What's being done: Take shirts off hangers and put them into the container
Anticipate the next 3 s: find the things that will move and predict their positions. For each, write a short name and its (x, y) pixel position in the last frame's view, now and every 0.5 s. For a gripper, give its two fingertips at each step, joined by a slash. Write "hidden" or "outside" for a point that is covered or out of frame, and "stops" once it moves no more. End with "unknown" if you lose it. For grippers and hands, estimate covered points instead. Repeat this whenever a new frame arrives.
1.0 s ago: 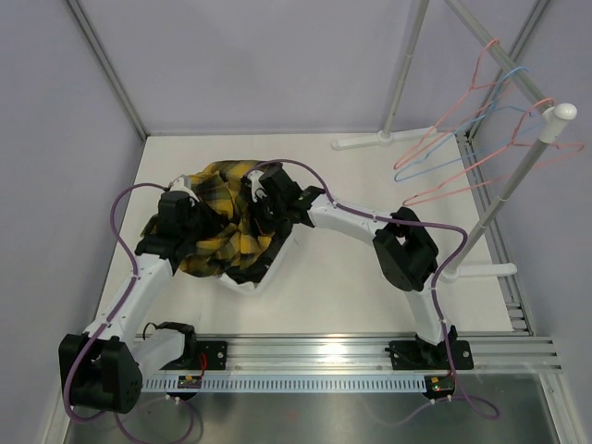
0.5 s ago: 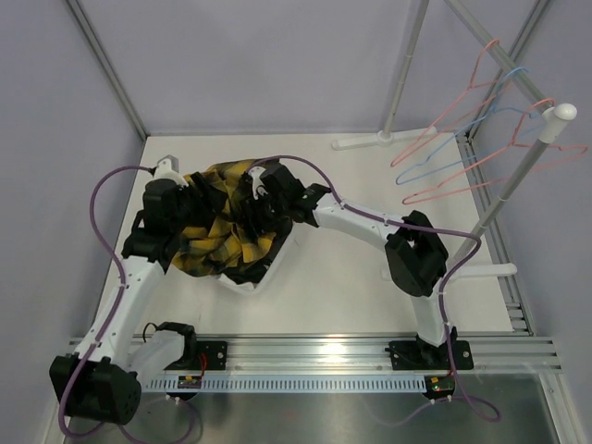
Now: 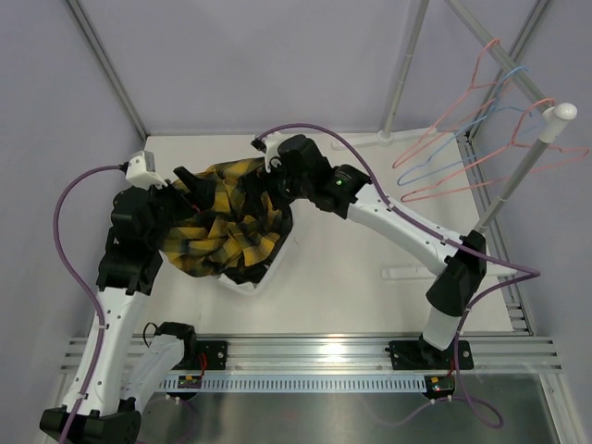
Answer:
robot's left gripper: (184, 190)/(214, 181) (189, 211)/(217, 202) (187, 223)/(213, 215) (186, 232)/(206, 225) (197, 235)/(214, 227) (194, 231)/(211, 224) (156, 236)/(178, 223)
robot's right gripper: (245, 210)/(270, 193) (279, 233)/(306, 214) (304, 254)/(329, 233) (327, 272)/(347, 248) (356, 282)/(371, 255) (352, 285)/(367, 260) (349, 284)/(365, 260)

